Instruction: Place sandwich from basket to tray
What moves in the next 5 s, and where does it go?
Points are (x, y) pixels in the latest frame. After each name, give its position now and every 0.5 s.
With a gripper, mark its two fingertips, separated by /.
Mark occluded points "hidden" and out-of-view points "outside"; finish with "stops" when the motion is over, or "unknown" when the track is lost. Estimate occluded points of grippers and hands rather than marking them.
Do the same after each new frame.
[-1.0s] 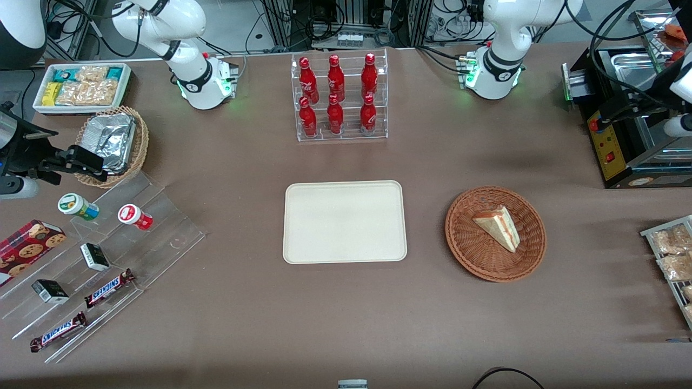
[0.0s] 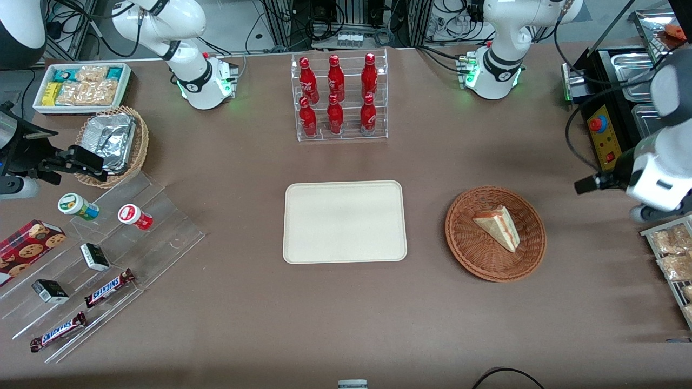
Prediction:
triangular sandwich: (497, 228) (497, 228) (497, 228) (497, 228) (497, 228) (497, 228) (481, 219) (464, 209) (433, 213) (401, 217) (376, 221)
gripper: (579, 188)/(618, 177) (553, 219)/(582, 199) (520, 238)/(538, 213) (503, 237)/(519, 213) (495, 233)/(510, 210) (494, 228)/(503, 215) (502, 215)/(506, 209) (465, 200)/(469, 197) (418, 197)/(422, 195) (380, 203)/(385, 202) (369, 209)/(374, 207)

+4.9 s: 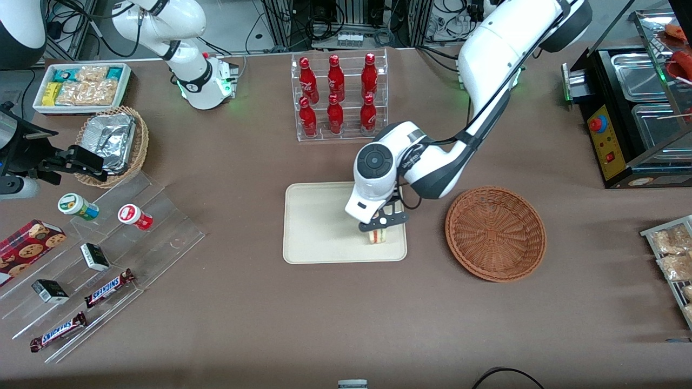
gripper: (373, 209)/(378, 208) (364, 210)/(369, 209) (361, 214)/(366, 213) (352, 217)/(376, 212) (366, 216)/(397, 207) (413, 204)/(448, 190) (479, 176)/(519, 161) (524, 174)/(565, 159) (554, 173)/(596, 159) (619, 156)/(663, 146) (618, 154)/(663, 148)

